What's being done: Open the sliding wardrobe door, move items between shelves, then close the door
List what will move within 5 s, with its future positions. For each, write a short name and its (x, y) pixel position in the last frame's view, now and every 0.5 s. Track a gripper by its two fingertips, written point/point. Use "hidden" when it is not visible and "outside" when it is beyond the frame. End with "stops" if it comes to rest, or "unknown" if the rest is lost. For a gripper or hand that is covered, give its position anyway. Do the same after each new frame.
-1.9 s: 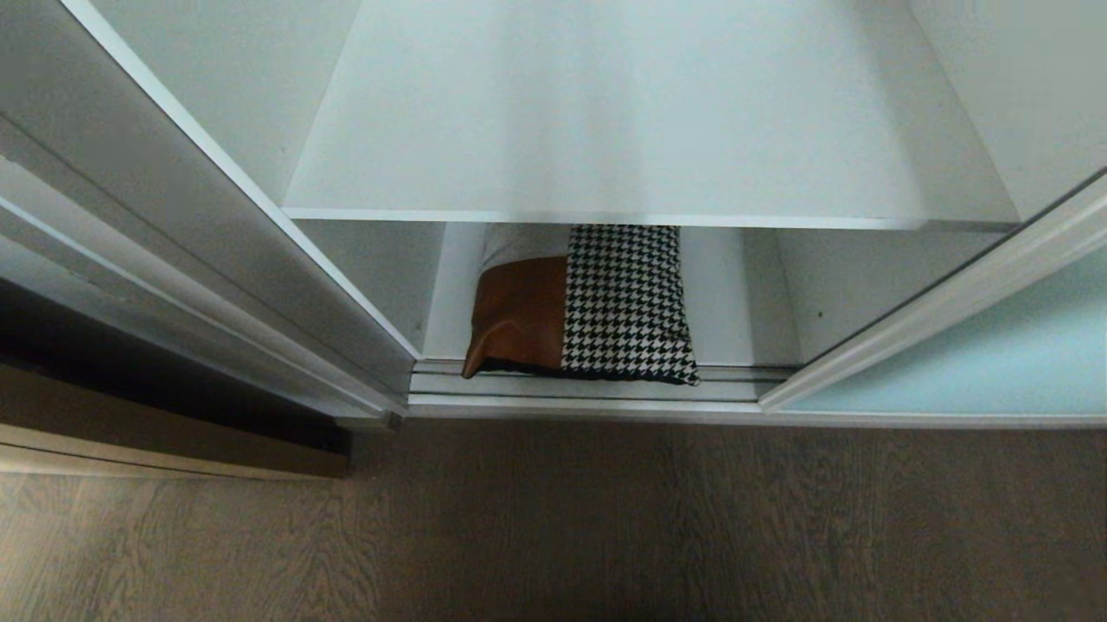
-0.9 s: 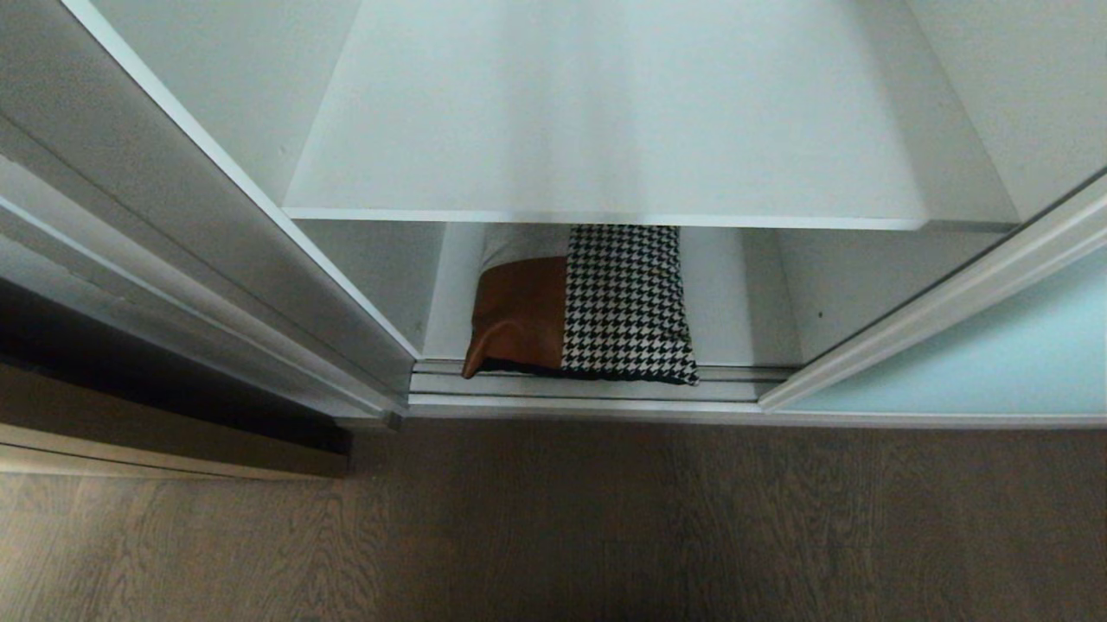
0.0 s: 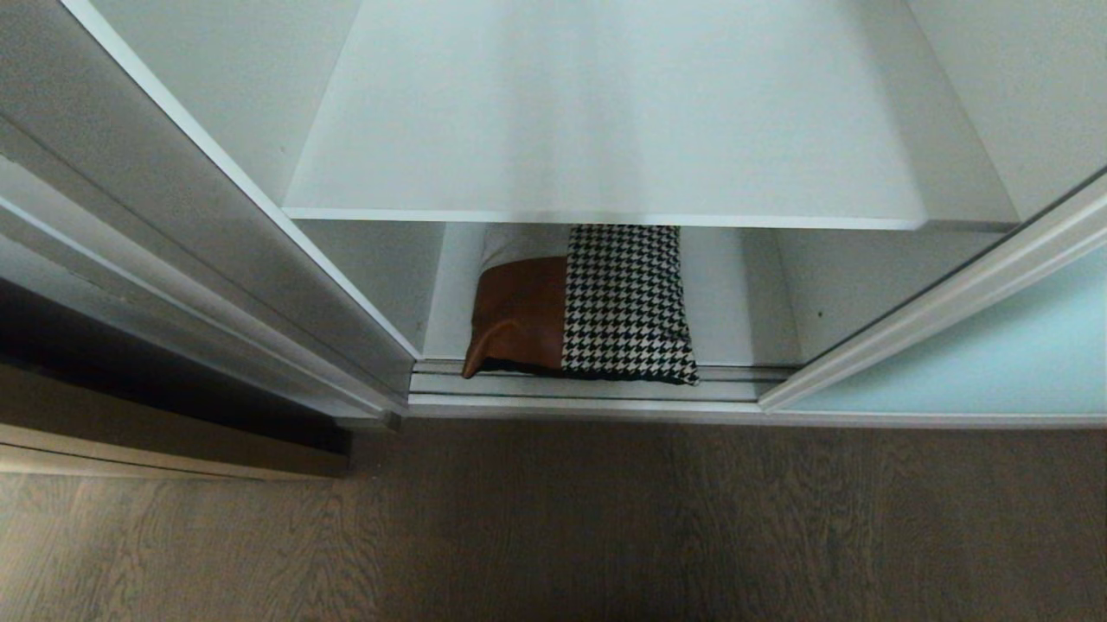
light blue sliding wardrobe door: (993, 332) (993, 332) (989, 305) (986, 277) (982, 251) (981, 240) stops

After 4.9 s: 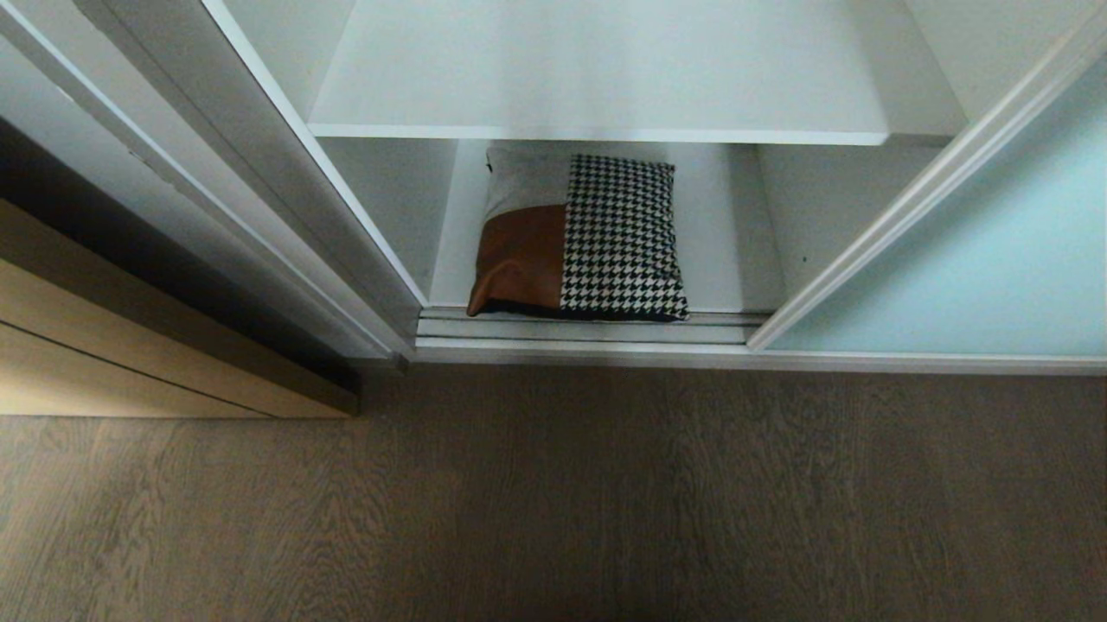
robot's right gripper: outside outside outside outside outside outside outside outside outside outside (1085, 10)/(1086, 12)

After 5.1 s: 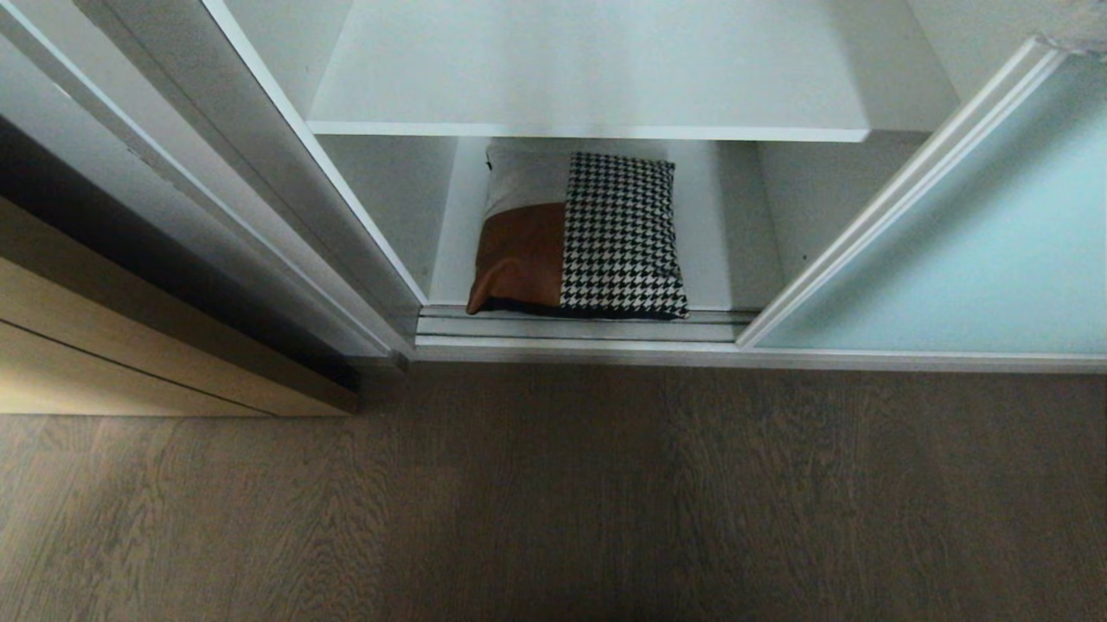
light blue sliding wardrobe door: (972, 233) (970, 232) (972, 232) (973, 233) (971, 231) (970, 229) (954, 218) (912, 193) (844, 175) (781, 165) (724, 157)
robot's right gripper: (1056, 6)/(1057, 7) outside outside outside outside outside outside outside outside outside outside

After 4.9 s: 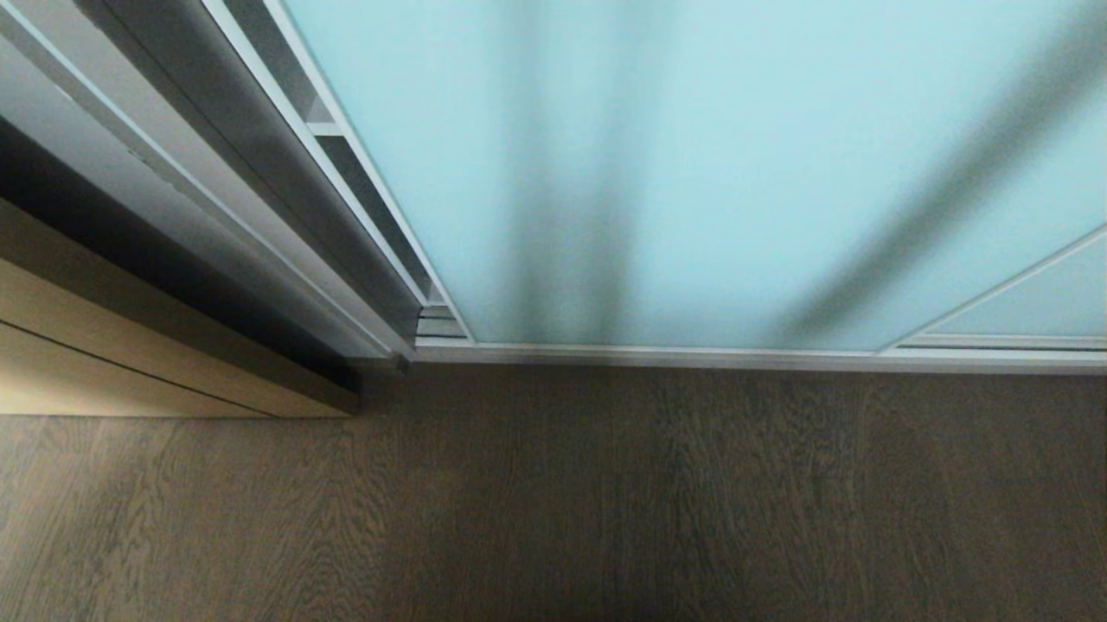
light blue sliding wardrobe door: (726, 157) (707, 155) (687, 154) (672, 152) (679, 153) (685, 154) (685, 154) (685, 154) (682, 153) (679, 152) (664, 151)

